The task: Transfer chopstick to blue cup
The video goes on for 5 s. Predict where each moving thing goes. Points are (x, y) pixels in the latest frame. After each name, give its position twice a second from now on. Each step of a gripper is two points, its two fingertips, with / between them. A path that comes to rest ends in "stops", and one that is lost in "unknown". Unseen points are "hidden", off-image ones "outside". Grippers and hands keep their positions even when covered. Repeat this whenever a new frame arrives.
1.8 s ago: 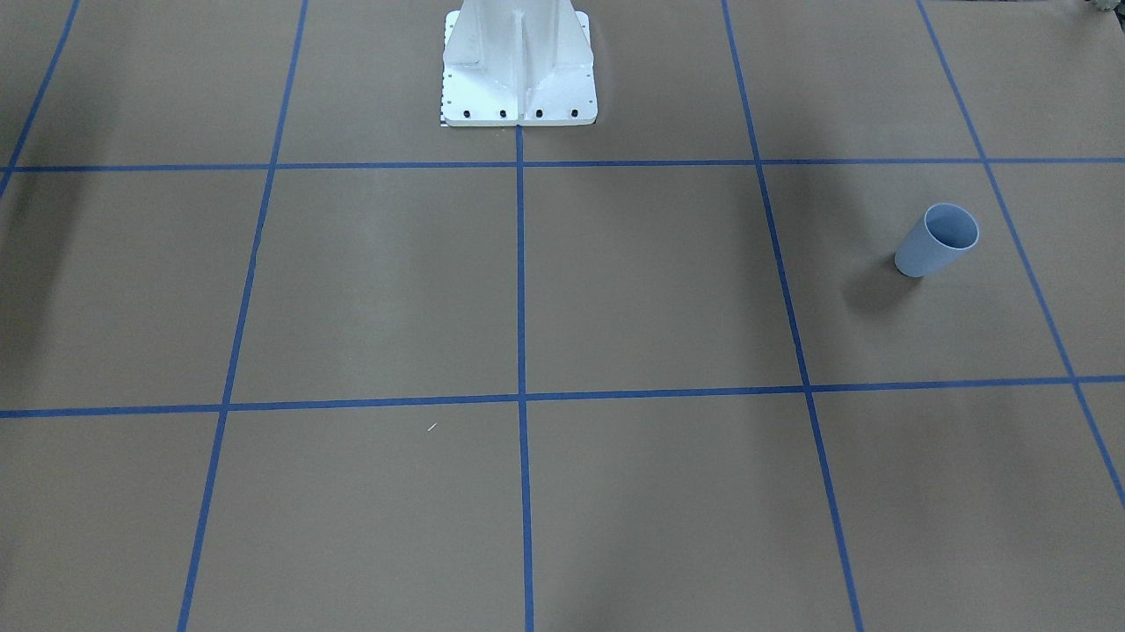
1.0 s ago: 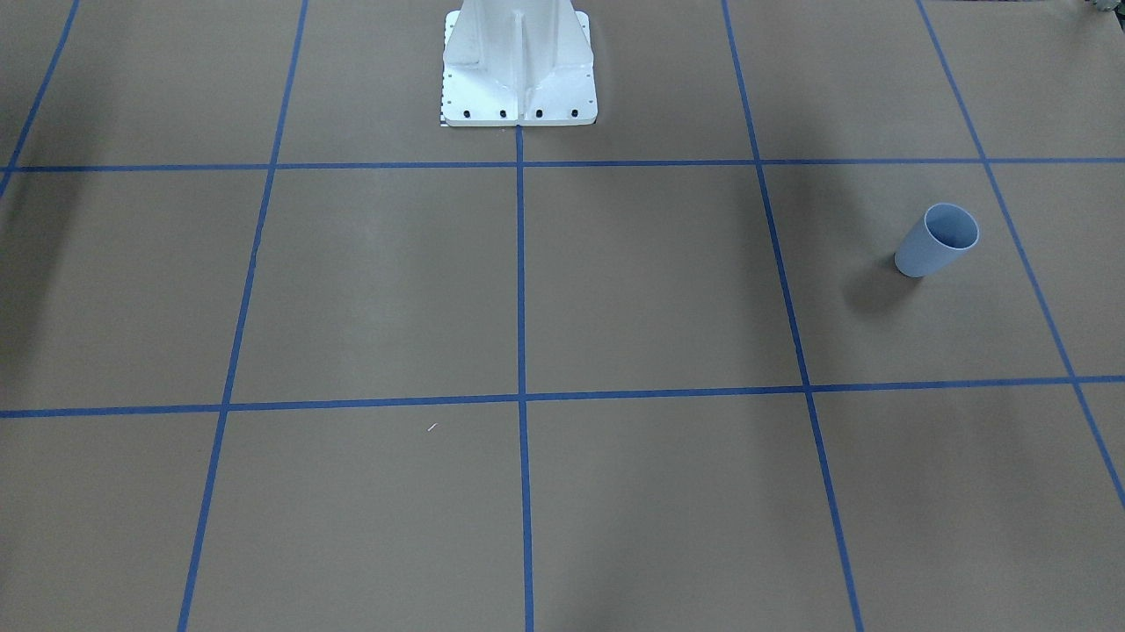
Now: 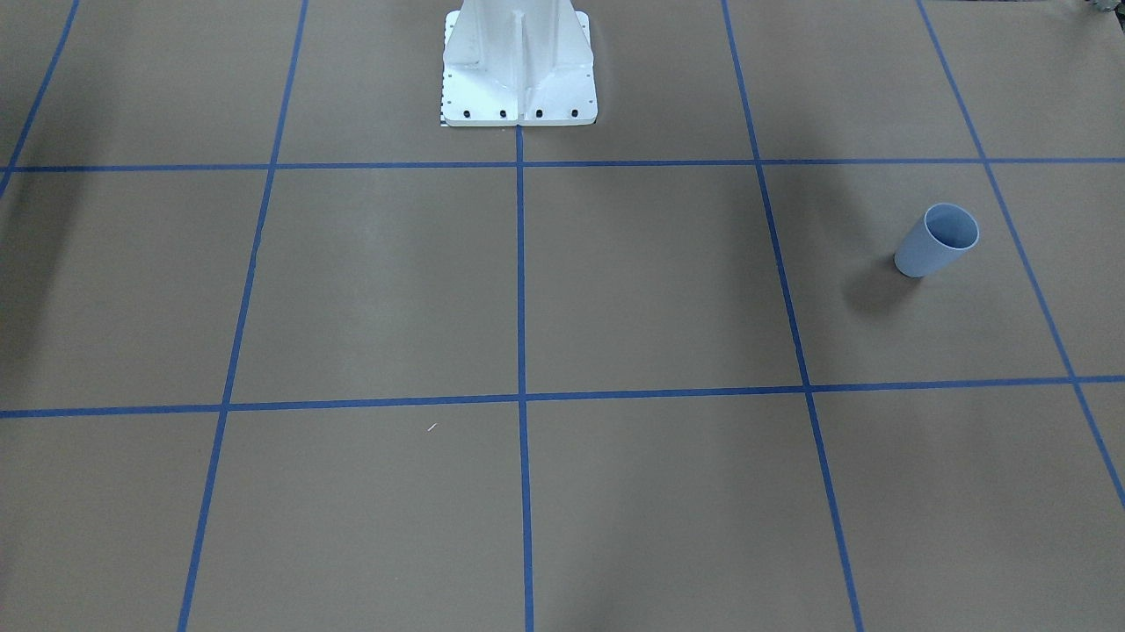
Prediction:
blue cup: (937, 241) (937, 241) (937, 241) (937, 241) (934, 239) (932, 238) (928, 238) (829, 255) (699, 273) (554, 324) (536, 326)
robot's left gripper: outside outside/(1085, 232) (1067, 228)/(1010, 221) (1024, 228)/(970, 219) (1003, 235)/(951, 227) (978, 239)/(941, 233) (955, 238)/(953, 237) (914, 250)/(911, 251) (695, 269)/(692, 270) (573, 315)/(570, 316) (556, 314)/(553, 315)

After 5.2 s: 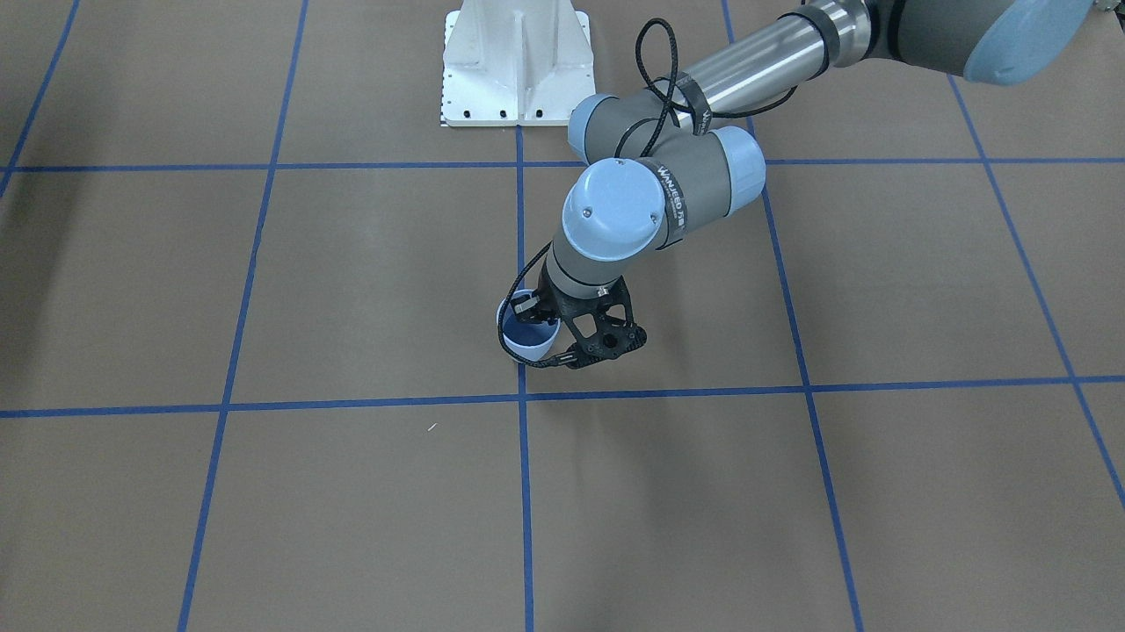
robot's left gripper: (554, 315)/(551, 316) (555, 312)/(530, 317) (612, 311)/(548, 325) (634, 293)/(568, 306) (643, 283)/(577, 294) (650, 273)/(584, 282) (651, 271)/(585, 280) (653, 267)/(587, 275) (654, 266)/(589, 274) (659, 255)/(594, 261) (659, 253)/(594, 259)

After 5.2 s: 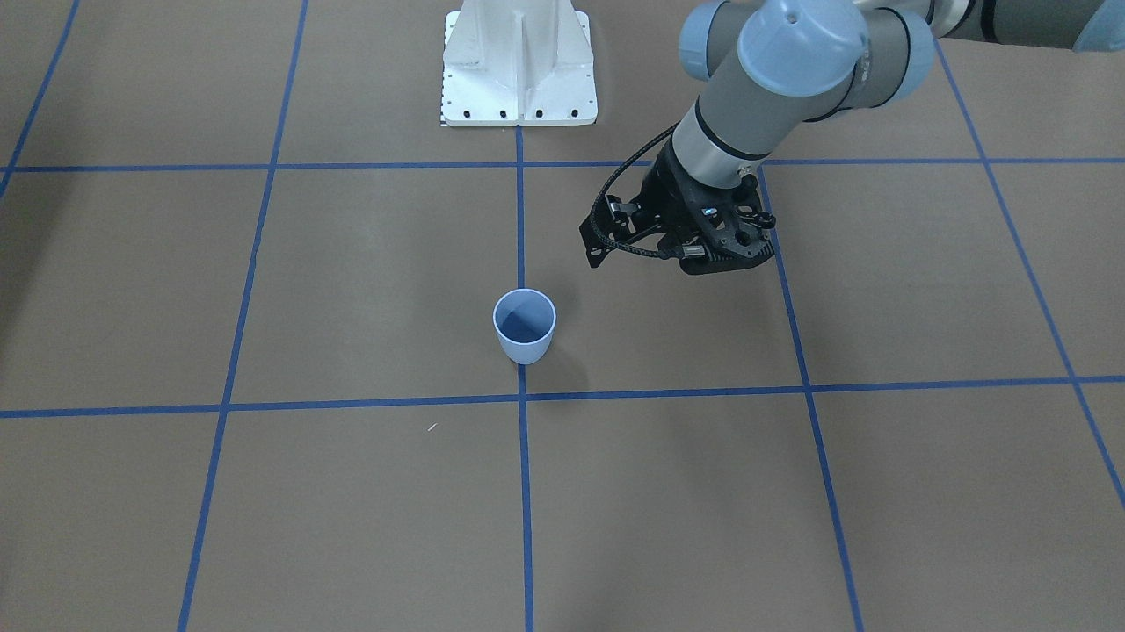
pink chopstick: hidden hidden hidden hidden hidden (35, 355) (248, 296) (420, 242) (486, 229) (505, 235) (515, 246)
robot's left gripper: (658, 251)/(593, 257) (655, 246)/(590, 251) (654, 242)/(588, 246) (688, 241)/(623, 246) (785, 258)/(717, 260) (931, 281)/(863, 279) (1045, 278)/(974, 276) (1066, 280)/(996, 278) (1073, 284)/(1003, 281) stops
robot's right gripper: outside outside outside outside outside (9, 226)/outside (279, 186)/(271, 186) (454, 149)/(445, 148) (516, 128)/(508, 128) (520, 144)/(512, 143) (527, 162)/(520, 162)

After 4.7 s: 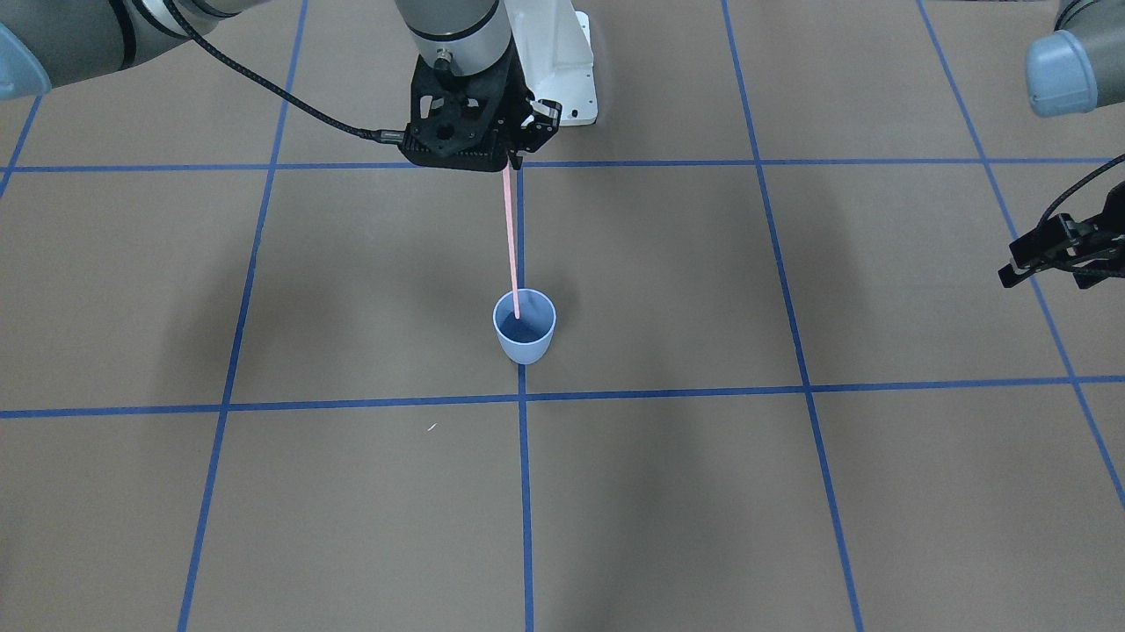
pink chopstick: (512, 237) (516, 251) (519, 264) (525, 274) (538, 281) stops
robot's left gripper: (1074, 283)/(1004, 281) (1075, 284)/(1006, 282) (1075, 285)/(1006, 283) (1075, 285)/(1006, 284) (1075, 285)/(1006, 284) (1075, 286)/(1007, 285) (1092, 288)/(1022, 290) (1102, 286)/(1033, 290) outside/(1118, 270) outside outside
robot's right gripper: (522, 150)/(515, 149) (527, 167)/(520, 166) (525, 181)/(518, 180) (536, 189)/(510, 187) (530, 208)/(456, 202) (440, 232)/(371, 237) (240, 261)/(186, 259) outside outside outside outside

